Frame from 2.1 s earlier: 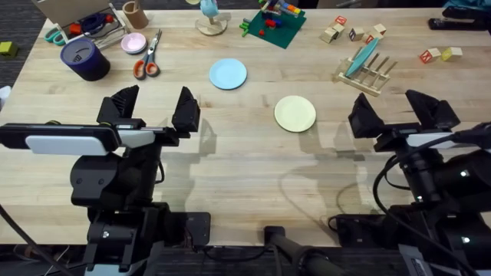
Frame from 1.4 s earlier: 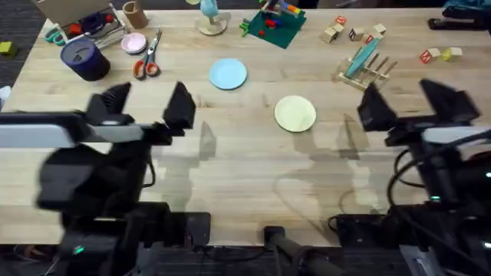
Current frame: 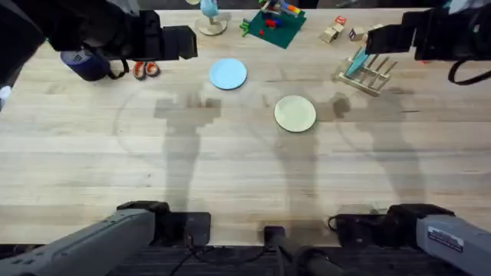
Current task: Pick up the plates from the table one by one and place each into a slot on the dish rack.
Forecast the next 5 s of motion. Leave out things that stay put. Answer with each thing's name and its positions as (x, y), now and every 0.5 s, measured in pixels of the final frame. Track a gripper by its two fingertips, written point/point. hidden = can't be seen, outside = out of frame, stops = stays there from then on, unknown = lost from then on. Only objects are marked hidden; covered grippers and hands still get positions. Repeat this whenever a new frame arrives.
robot's left gripper: (140, 55)/(183, 52) (175, 31)/(175, 31) (204, 39)/(204, 39) (214, 60)/(214, 60) (217, 70)/(217, 70) stops
robot's right gripper: (374, 48)/(420, 47) (374, 48)/(420, 47) (374, 48)/(420, 47) (374, 48)/(420, 47) (374, 48)/(420, 47) (374, 48)/(420, 47) (361, 44)/(402, 46) (290, 33)/(322, 37) (250, 49)/(278, 56) (239, 57)/(265, 64) (234, 67)/(249, 73)

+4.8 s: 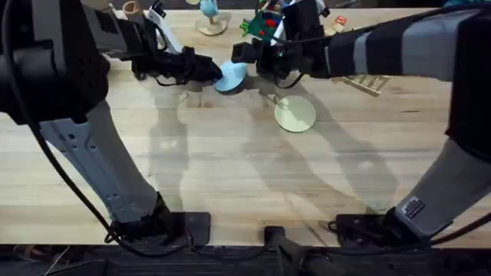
light blue plate: (230, 74) (230, 74) (264, 74) (297, 73) (334, 76) (380, 92) (395, 81) (403, 44) (406, 47) (413, 41) (396, 45)
robot's left gripper: (220, 73)/(220, 73) (220, 73)/(220, 73) (220, 75)/(220, 75) (204, 65)/(204, 65) (215, 66)/(215, 66) (205, 70)/(232, 81) (198, 67)/(240, 85) stops
robot's right gripper: (236, 60)/(258, 69) (239, 69)/(239, 69) (241, 72)/(241, 72) (277, 58)/(277, 58) (350, 73)/(350, 73) (395, 81)/(395, 81) (416, 69)/(416, 69) (423, 27)/(423, 27) (425, 31)/(425, 31) (432, 27)/(432, 27) (412, 32)/(412, 32)

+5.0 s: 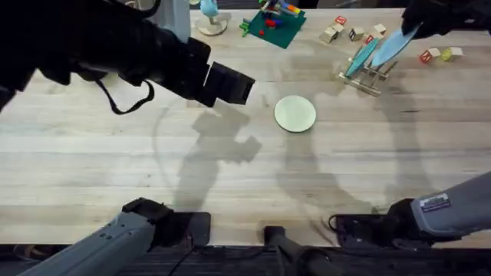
light blue plate: (396, 45) (384, 51) (379, 53) (377, 55) (370, 60) stops
robot's left gripper: (198, 67)/(240, 85) (198, 67)/(240, 85) (198, 67)/(240, 85) (198, 67)/(240, 85) (198, 67)/(240, 85) (198, 67)/(240, 85) (198, 67)/(240, 85) (198, 67)/(240, 85) (237, 74)/(237, 74) (276, 76)/(276, 76) (285, 84)/(285, 84)
robot's right gripper: (412, 32)/(412, 32) (396, 41)/(396, 41) (390, 44)/(390, 44) (389, 43)/(392, 45) (388, 43)/(393, 45) (392, 40)/(412, 46) (415, 30)/(471, 43) (399, 81)/(448, 95) (382, 105)/(425, 116) (382, 110)/(425, 119) (382, 110)/(425, 119)

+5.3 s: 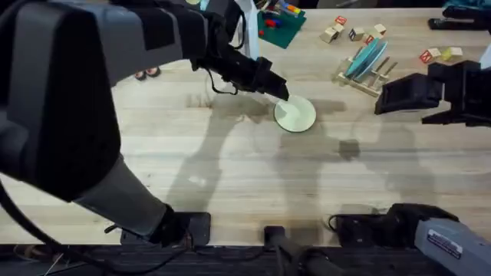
pale yellow plate: (295, 113) (296, 115) (298, 116) (299, 117) (299, 117) (299, 117) (299, 117) (299, 117) (297, 114) (309, 113) (337, 100)
robot's left gripper: (287, 95)/(287, 95) (288, 108)/(288, 108) (290, 110)/(290, 110) (291, 111)/(291, 111) (291, 111)/(291, 111) (291, 111)/(291, 111) (291, 111)/(291, 111) (291, 111)/(291, 111) (290, 110)/(290, 110) (287, 109)/(287, 109) (268, 87)/(268, 87)
robot's right gripper: (382, 110)/(425, 119) (382, 110)/(425, 119) (382, 110)/(425, 119) (382, 110)/(425, 119) (357, 109)/(391, 120) (328, 112)/(352, 128) (301, 107)/(322, 122) (298, 116)/(310, 124) (305, 117)/(305, 117) (307, 117)/(307, 117) (343, 106)/(343, 106)

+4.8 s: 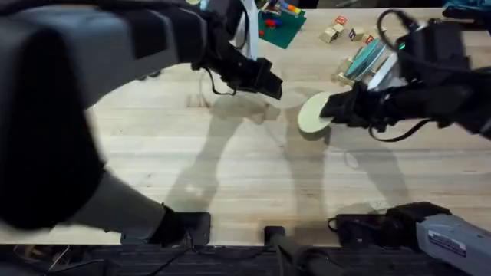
pale yellow plate: (318, 112) (366, 82) (419, 64) (417, 41) (397, 43) (399, 43) (409, 45) (415, 46) (406, 49) (395, 53) (391, 54)
robot's left gripper: (279, 95)/(279, 95) (253, 76)/(253, 76) (224, 52)/(259, 75) stops
robot's right gripper: (325, 116)/(325, 116) (376, 87)/(377, 87) (435, 65)/(436, 65) (441, 31)/(441, 31) (410, 33)/(410, 33) (418, 40)/(418, 40) (429, 42)/(429, 42) (432, 39)/(432, 39) (413, 44)/(413, 44) (399, 49)/(399, 49) (397, 50)/(397, 51)

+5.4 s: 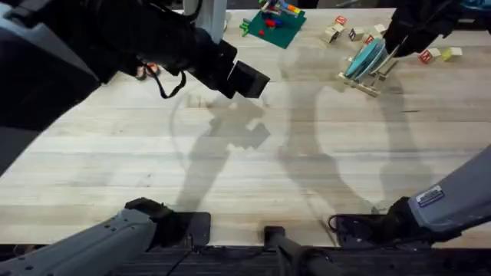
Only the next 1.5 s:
pale yellow plate: (387, 56) (381, 62) stops
robot's right gripper: (396, 51)/(396, 52) (393, 51)/(399, 53) (394, 47)/(415, 55) (410, 35)/(466, 53)

